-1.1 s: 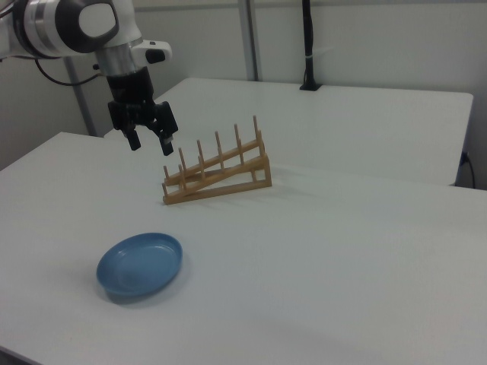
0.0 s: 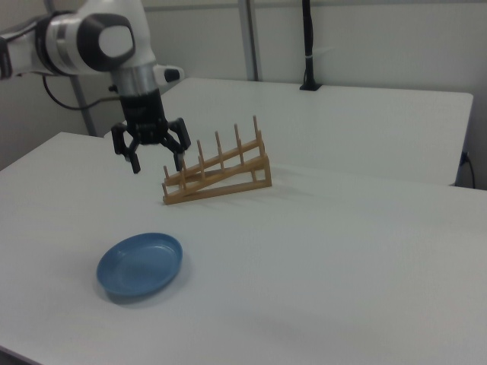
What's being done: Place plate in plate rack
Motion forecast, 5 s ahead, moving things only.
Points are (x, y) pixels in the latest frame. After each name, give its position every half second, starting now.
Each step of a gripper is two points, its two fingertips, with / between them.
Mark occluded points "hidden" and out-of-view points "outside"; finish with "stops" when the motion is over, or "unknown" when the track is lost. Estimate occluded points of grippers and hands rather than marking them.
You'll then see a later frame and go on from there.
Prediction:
blue plate: (139, 265) (138, 265) (138, 265) (139, 255) (147, 211) (154, 167) (165, 130) (187, 124) (208, 119) (210, 130) (209, 140)
gripper: (179, 169)/(140, 171) (192, 210)/(158, 216) (192, 245)/(172, 250) (180, 251)/(174, 252) (181, 226)/(179, 226) (183, 169)/(181, 170) (190, 116)/(189, 116) (210, 94)/(209, 94) (217, 112)/(216, 113) (218, 120)/(217, 120) (219, 124)/(212, 128)

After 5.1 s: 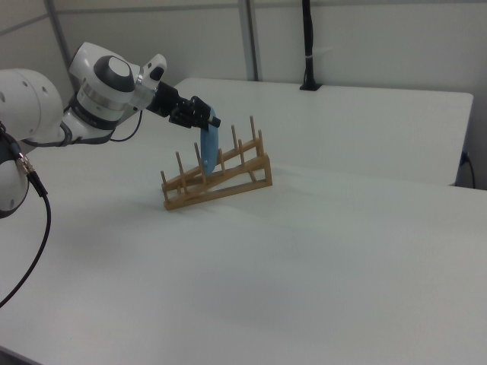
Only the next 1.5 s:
gripper: (219, 124)/(211, 128) (216, 115)/(199, 122) (201, 122)/(181, 121) (190, 142)/(162, 136)

